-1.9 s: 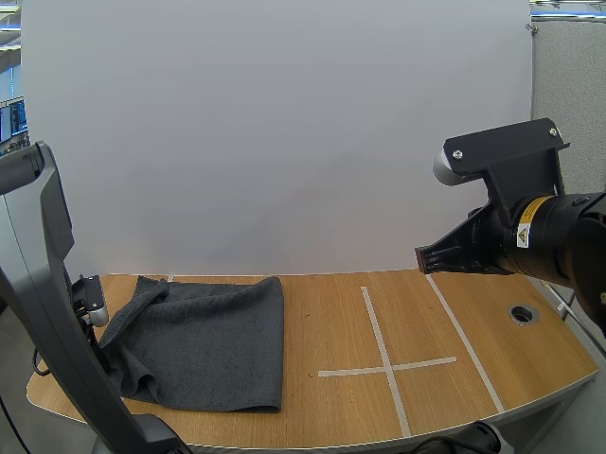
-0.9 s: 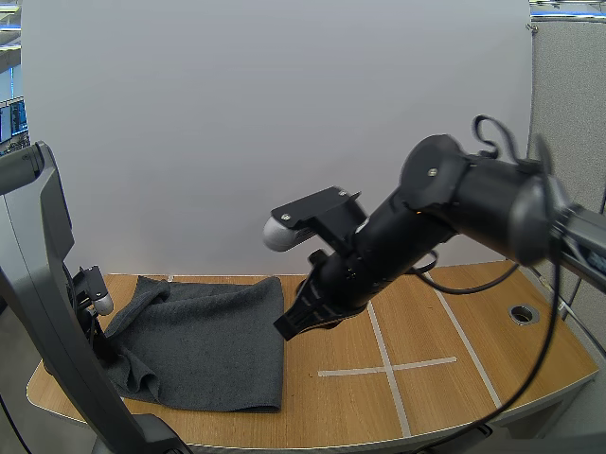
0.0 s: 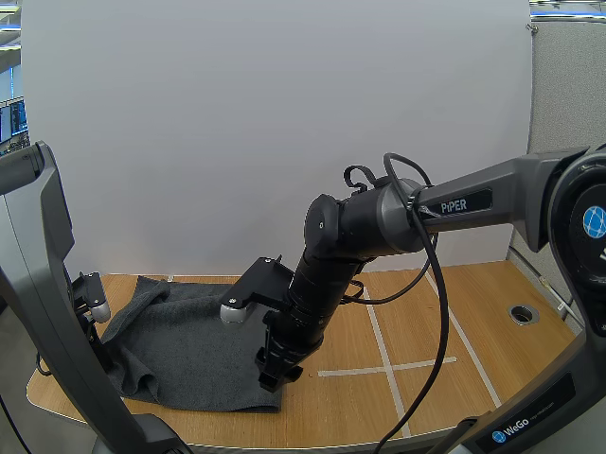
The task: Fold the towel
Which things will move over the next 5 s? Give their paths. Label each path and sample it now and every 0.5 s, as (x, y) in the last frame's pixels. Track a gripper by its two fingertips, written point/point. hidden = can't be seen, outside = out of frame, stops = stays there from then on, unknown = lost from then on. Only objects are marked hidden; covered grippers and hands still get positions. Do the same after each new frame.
robot's left gripper: (104, 367)/(104, 368) (104, 367)/(104, 368) (103, 368)/(103, 368) (103, 368)/(103, 368) (103, 368)/(103, 368) (103, 368)/(103, 368) (101, 370)/(101, 370) (102, 369)/(102, 370) (103, 369)/(103, 369) (100, 361)/(106, 375) (94, 329)/(106, 351)
robot's right gripper: (267, 392)/(285, 361) (279, 432)/(288, 394) (267, 424)/(270, 383) (264, 420)/(265, 388) (264, 406)/(264, 391) (274, 396)/(274, 395) (290, 388)/(290, 388) (293, 382)/(293, 381) stops

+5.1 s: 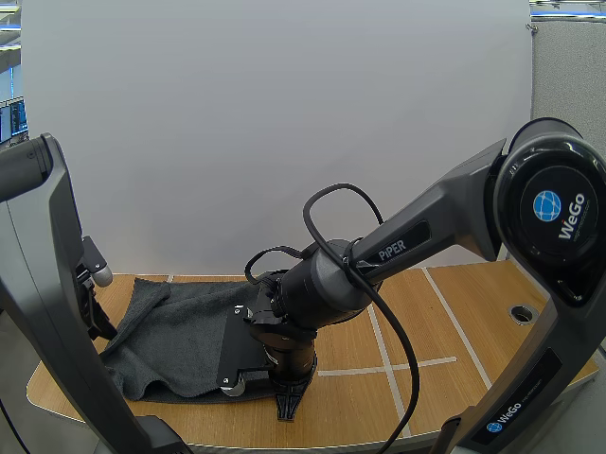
robot's left gripper: (101, 324)/(110, 338) (133, 356)/(133, 356) (125, 388)/(125, 388) (103, 405)/(103, 405) (116, 382)/(116, 382) (123, 397)/(123, 397) stops
robot's right gripper: (293, 381)/(293, 380) (293, 381)/(293, 380) (295, 381)/(295, 380) (295, 381)/(295, 380) (295, 381)/(295, 380) (296, 379)/(296, 378) (305, 362)/(305, 362) (308, 357)/(309, 357) (307, 365)/(311, 344) (289, 352)/(299, 319) (292, 313)/(305, 280)

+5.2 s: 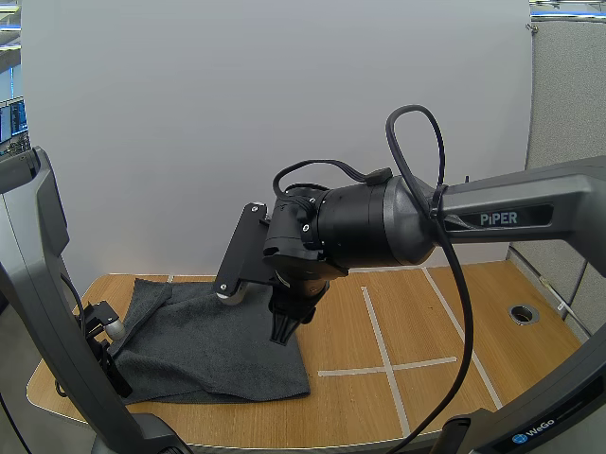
robot's left gripper: (123, 397)/(123, 397) (123, 397)/(123, 397) (122, 396)/(122, 396) (110, 342)/(110, 342) (136, 305)/(137, 306) (161, 273)/(174, 286) (147, 270)/(162, 284) (157, 273)/(171, 287) (159, 273)/(173, 287) (156, 270)/(170, 285) (163, 277)/(176, 291)
robot's right gripper: (296, 308)/(309, 274) (264, 284)/(280, 253) (247, 296)/(255, 280) (281, 296)/(281, 296) (277, 315)/(277, 315) (272, 326)/(272, 326) (272, 328)/(272, 328) (270, 330)/(270, 330) (272, 325)/(272, 325) stops

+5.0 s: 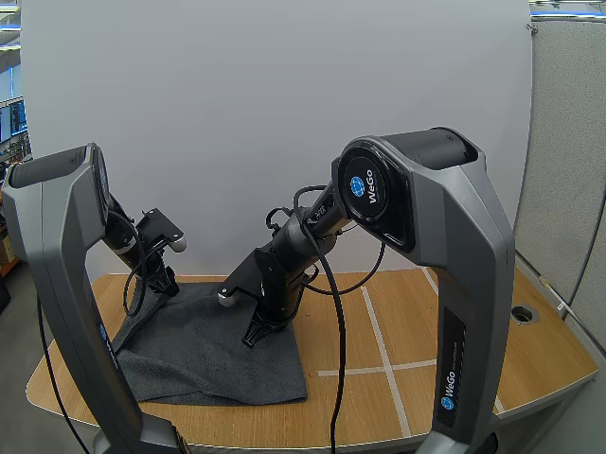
robot's left gripper: (163, 277)/(176, 291) (172, 286)/(173, 287) (171, 273)/(171, 273) (166, 270)/(183, 285) (165, 282)/(181, 295) (178, 288)/(179, 288) (164, 269)/(164, 270) (152, 277)/(152, 277) (148, 284)/(148, 284) (130, 273)/(145, 283) (125, 265)/(140, 275)

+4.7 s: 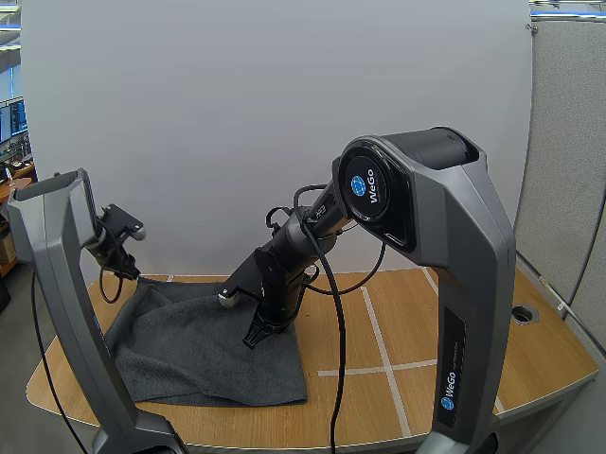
robot's left gripper: (124, 269)/(139, 280) (137, 272)/(149, 280) (148, 275)/(152, 279) (153, 272)/(158, 288) (153, 272)/(151, 290) (157, 273)/(151, 293) (173, 280)/(165, 299) (176, 284)/(166, 302) (175, 292)/(165, 309) (173, 299)/(169, 306) (169, 302)/(169, 302)

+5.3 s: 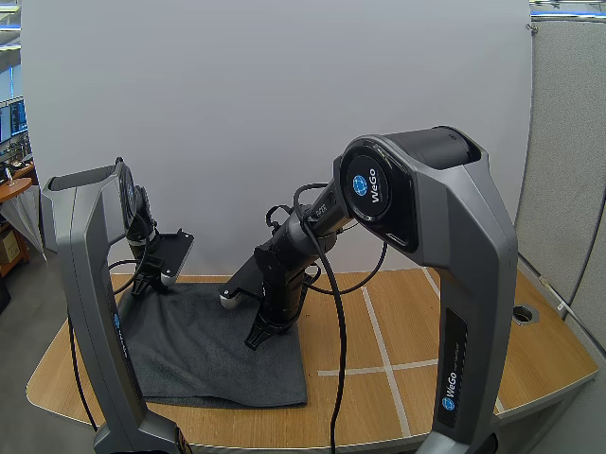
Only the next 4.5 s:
robot's left gripper: (167, 287)/(167, 287) (166, 284)/(166, 284) (168, 276)/(163, 297) (146, 263)/(145, 285) (119, 235)/(127, 258) (140, 279)/(150, 299) (148, 304)/(161, 321) (105, 304)/(127, 315) (103, 303)/(125, 314) (94, 285)/(117, 296)
robot's right gripper: (281, 332)/(281, 332) (281, 332)/(281, 332) (281, 332)/(281, 332) (281, 332)/(281, 332) (279, 297)/(279, 297) (301, 284)/(330, 274) (292, 309)/(320, 303) (288, 325)/(315, 324) (275, 329)/(301, 330) (287, 332)/(288, 332)

